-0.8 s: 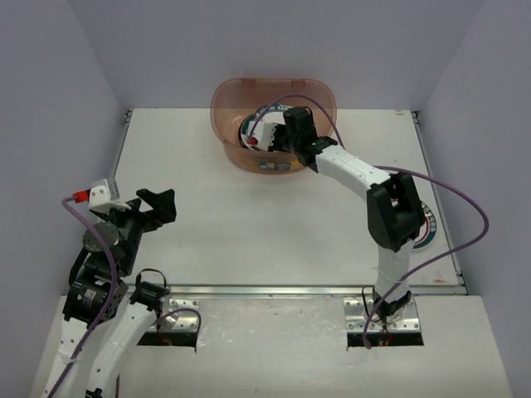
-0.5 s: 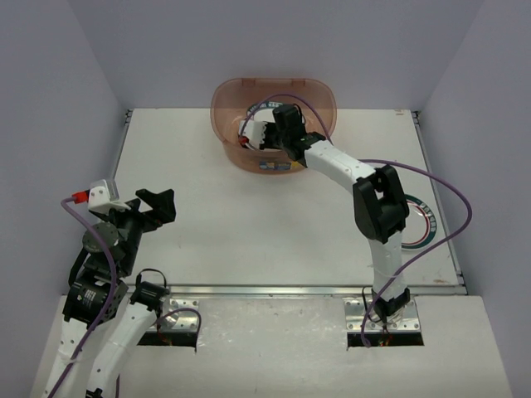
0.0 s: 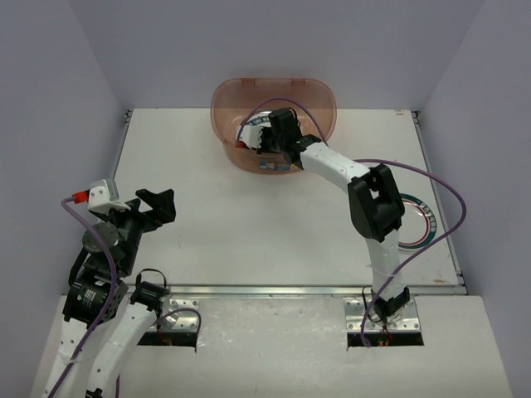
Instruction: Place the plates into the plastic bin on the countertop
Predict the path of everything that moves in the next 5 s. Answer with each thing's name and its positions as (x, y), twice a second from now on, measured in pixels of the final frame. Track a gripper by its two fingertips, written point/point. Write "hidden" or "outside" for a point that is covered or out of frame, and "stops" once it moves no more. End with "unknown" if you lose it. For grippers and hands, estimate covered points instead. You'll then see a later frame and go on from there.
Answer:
white plate with green and red rim: (405, 221) (405, 221) (405, 221) (405, 221) (405, 221) (405, 221) (384, 186) (346, 118) (272, 130) stops
robot's right gripper: (268, 140)/(268, 135) (259, 144)/(266, 117) (283, 126)/(307, 108) (378, 195)/(409, 196) (371, 221)/(393, 219) (380, 224)/(380, 224) (368, 187)/(368, 187) (323, 122)/(323, 122) (267, 137)/(268, 137) (265, 136)/(269, 111) (272, 149)/(278, 121)

